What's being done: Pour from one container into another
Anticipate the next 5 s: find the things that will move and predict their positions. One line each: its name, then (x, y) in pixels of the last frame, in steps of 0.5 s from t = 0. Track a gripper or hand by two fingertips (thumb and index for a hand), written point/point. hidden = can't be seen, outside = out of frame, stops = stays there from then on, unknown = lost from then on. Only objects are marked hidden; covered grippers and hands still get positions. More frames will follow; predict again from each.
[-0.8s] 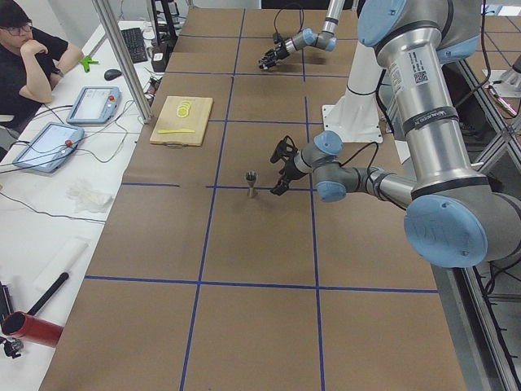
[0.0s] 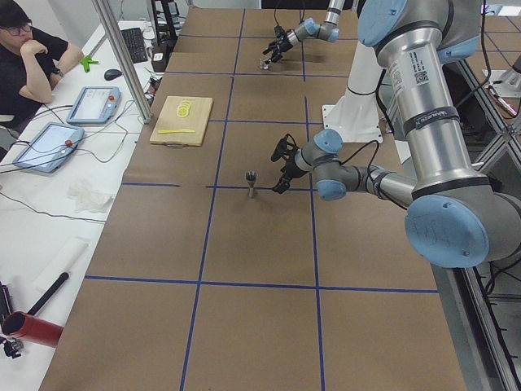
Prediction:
robot's left gripper: (273, 190)/(282, 173) (275, 190)/(283, 172) (281, 188)/(290, 170) (295, 191)/(302, 172) (308, 185)/(315, 165) (279, 183)/(290, 165) (214, 200)/(232, 185) (186, 243)/(204, 223) (197, 275)/(210, 249) (206, 285)/(217, 258) (215, 287)/(223, 258)
robot's right gripper: (264, 64)/(262, 55) (274, 62)/(271, 54) (289, 59)/(285, 51) (301, 43)/(298, 35) (294, 29)/(291, 22) (281, 12)/(277, 3) (266, 4)/outside (258, 4)/outside (254, 10)/(253, 3) (249, 12)/(250, 5) (249, 13)/(251, 6)

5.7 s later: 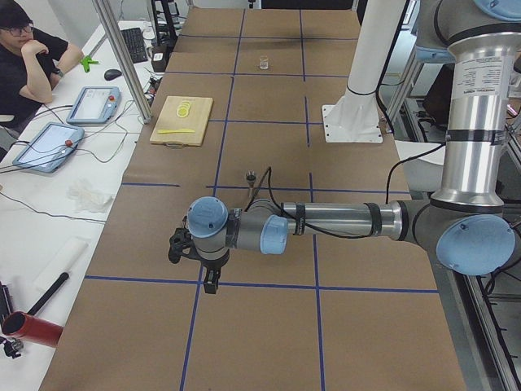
human hand on the left: (34, 43)/(46, 51) (34, 43)/(46, 51) (34, 43)/(46, 51) (31, 42)/(43, 46) (26, 39)/(36, 37) (21, 36)/(29, 28) (16, 39)/(23, 29) (12, 46)/(19, 37) (15, 46)/(22, 36) (18, 45)/(24, 35) (20, 44)/(25, 34)
robot's left gripper: (215, 287)/(221, 258) (214, 286)/(221, 257) (214, 285)/(221, 256) (212, 286)/(222, 257) (212, 286)/(223, 257) (212, 286)/(222, 257) (212, 281)/(218, 251) (211, 277)/(216, 248) (210, 276)/(215, 247) (208, 274)/(214, 245) (208, 271)/(213, 243)

